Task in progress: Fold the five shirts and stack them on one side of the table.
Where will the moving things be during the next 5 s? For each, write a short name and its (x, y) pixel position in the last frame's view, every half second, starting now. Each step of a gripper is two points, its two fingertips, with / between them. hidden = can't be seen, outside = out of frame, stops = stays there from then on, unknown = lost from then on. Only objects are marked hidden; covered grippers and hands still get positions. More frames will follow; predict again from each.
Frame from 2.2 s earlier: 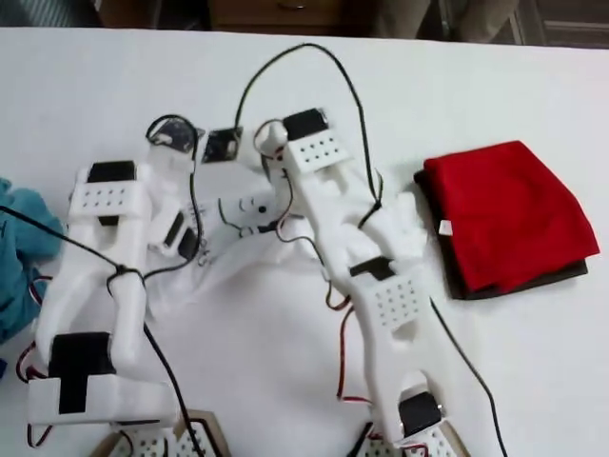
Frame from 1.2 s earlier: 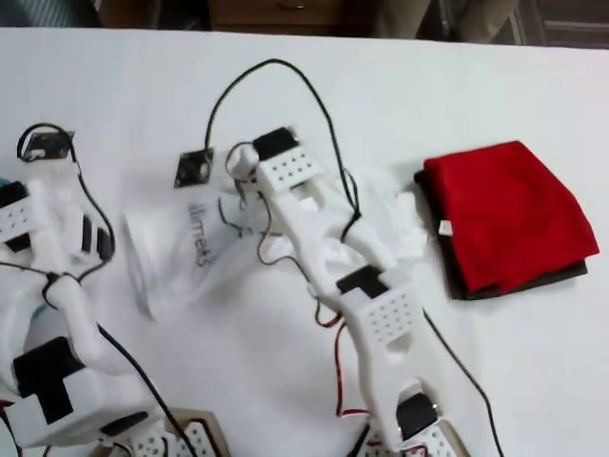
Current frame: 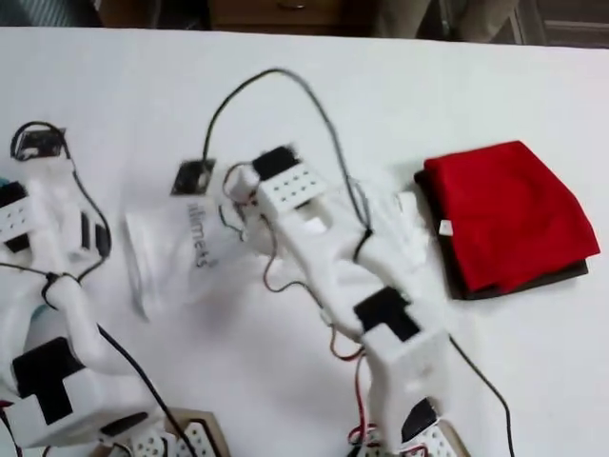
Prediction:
white printed shirt: (272, 238) (272, 238) (272, 238) (272, 238) (269, 238) (229, 239) (226, 236) (268, 230) (286, 233) (288, 239) (286, 240)
left gripper: (103, 258)/(83, 261) (139, 253)/(110, 264) (158, 253)/(123, 269) (159, 260)/(127, 272) (153, 260)/(127, 269) (110, 245)/(93, 251) (134, 216)/(124, 217) (252, 198)/(243, 196) (323, 224)/(314, 219) (342, 238)/(331, 233) (293, 204)/(274, 198)
right gripper: (268, 242)/(280, 234) (337, 217)/(348, 209) (377, 206)/(388, 198) (377, 206)/(388, 198) (377, 207)/(388, 199) (393, 212)/(404, 205) (444, 219)/(455, 214) (532, 234)/(544, 232) (573, 249)/(585, 247) (577, 252)/(589, 250) (543, 255)/(556, 252)

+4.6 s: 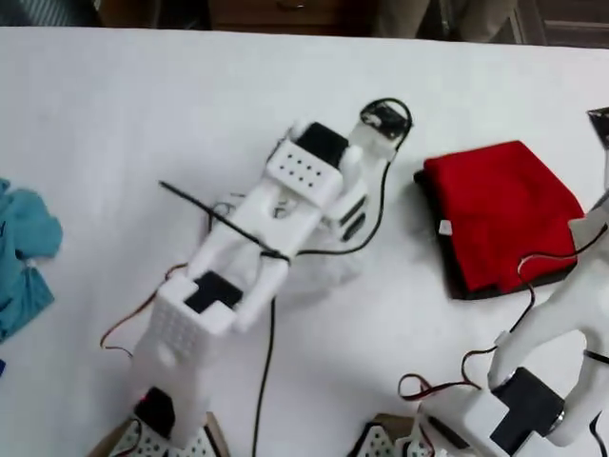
left gripper: (345, 241)/(335, 235) (280, 194)/(259, 189) (301, 220)/(281, 211) (292, 253)/(274, 241) (280, 248)/(262, 236) (267, 243)/(250, 231) (270, 283)/(254, 269) (280, 299)/(265, 285) (295, 272)/(281, 261) (302, 233)/(290, 225) (323, 253)/(315, 240)
right gripper: (578, 252)/(590, 250) (535, 255)/(547, 252) (515, 246)/(527, 242) (513, 246)/(525, 242) (513, 246)/(525, 242) (513, 246)/(525, 242) (515, 244)/(527, 240) (516, 243)/(528, 239) (524, 245)/(537, 242) (545, 252)/(558, 249) (550, 263)/(562, 260)

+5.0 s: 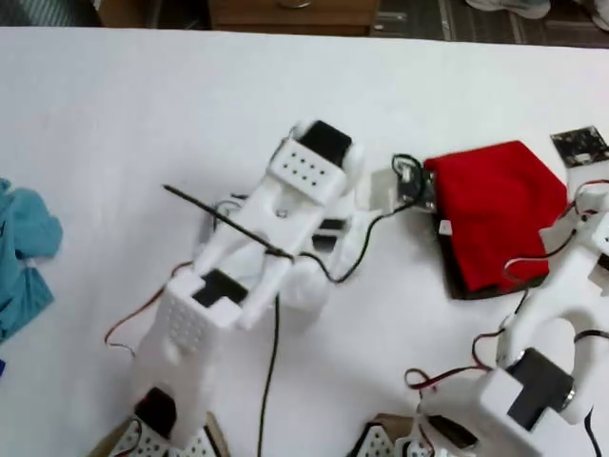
left gripper: (323, 253)/(315, 240) (325, 248)/(319, 237) (319, 253)/(313, 241) (319, 241)/(313, 230) (318, 230)/(312, 220) (314, 222)/(309, 213) (311, 210)/(306, 202) (310, 201)/(305, 193) (316, 201)/(306, 191) (318, 223)/(305, 204) (316, 259)/(304, 230)
right gripper: (550, 263)/(562, 260) (572, 268)/(584, 267) stops

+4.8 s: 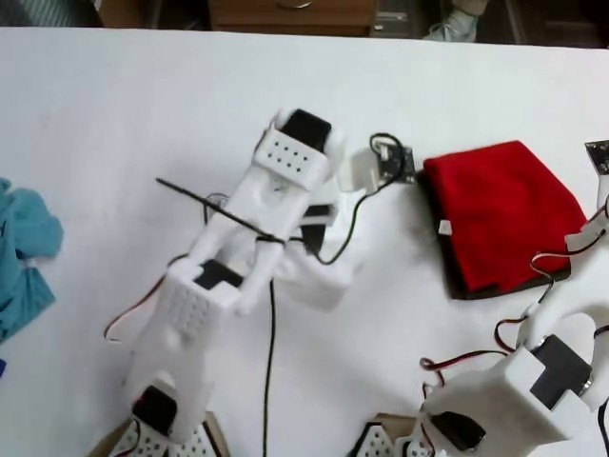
left gripper: (315, 255)/(302, 225) (318, 266)/(306, 237) (319, 261)/(311, 241) (316, 258)/(309, 245) (294, 264)/(284, 245) (277, 269)/(263, 245) (276, 269)/(263, 248) (274, 268)/(262, 250) (272, 281)/(260, 260) (299, 223)/(287, 208) (311, 208)/(303, 196)

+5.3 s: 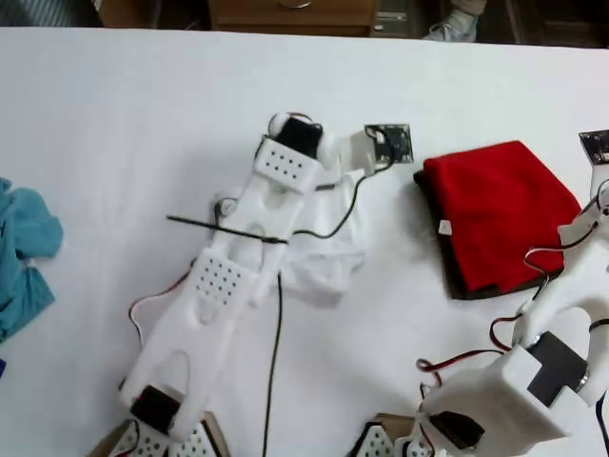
white printed shirt: (290, 235) (291, 233) (291, 232) (291, 232) (291, 232) (288, 249) (288, 250) (287, 250) (288, 248) (288, 245) (293, 240)
left gripper: (315, 208)/(309, 198) (324, 216)/(318, 207) (324, 208)/(310, 194) (160, 126)/(135, 129) (78, 130)/(50, 133) (58, 136)/(33, 139) (56, 138)/(31, 141) (55, 138)/(30, 141) (55, 138)/(30, 141) (55, 138)/(30, 141) (86, 155)/(59, 154)
right gripper: (567, 259)/(580, 257) (567, 259)/(580, 257) (538, 248)/(550, 246) (417, 219)/(429, 213) (293, 257)/(310, 245) (251, 290)/(271, 274) (300, 240)/(334, 218) (302, 233)/(347, 209) (297, 231)/(336, 214) (300, 226)/(318, 217) (306, 221)/(321, 213)

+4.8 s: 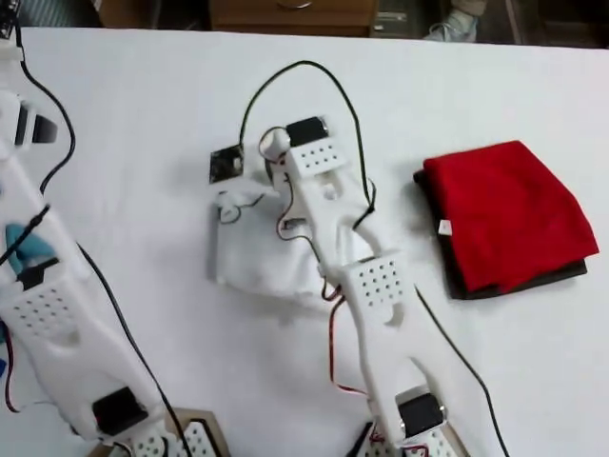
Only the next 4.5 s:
white printed shirt: (288, 245) (299, 233) (313, 221) (333, 213) (337, 211) (336, 209) (336, 210) (337, 210) (343, 197) (354, 181)
left gripper: (55, 138)/(30, 141) (133, 179)/(101, 173) (208, 218)/(169, 202) (259, 238)/(219, 218) (270, 230)/(228, 218) (275, 211)/(233, 208) (281, 217)/(239, 216) (277, 240)/(260, 234) (292, 217)/(281, 214) (317, 175)/(306, 172)
right gripper: (301, 226)/(316, 217) (315, 213)/(329, 206) (331, 203)/(344, 196) (352, 198)/(364, 192) (355, 197)/(368, 191) (356, 197)/(368, 191) (356, 197)/(369, 191) (357, 197)/(369, 191) (362, 182)/(374, 176) (378, 177)/(390, 171)

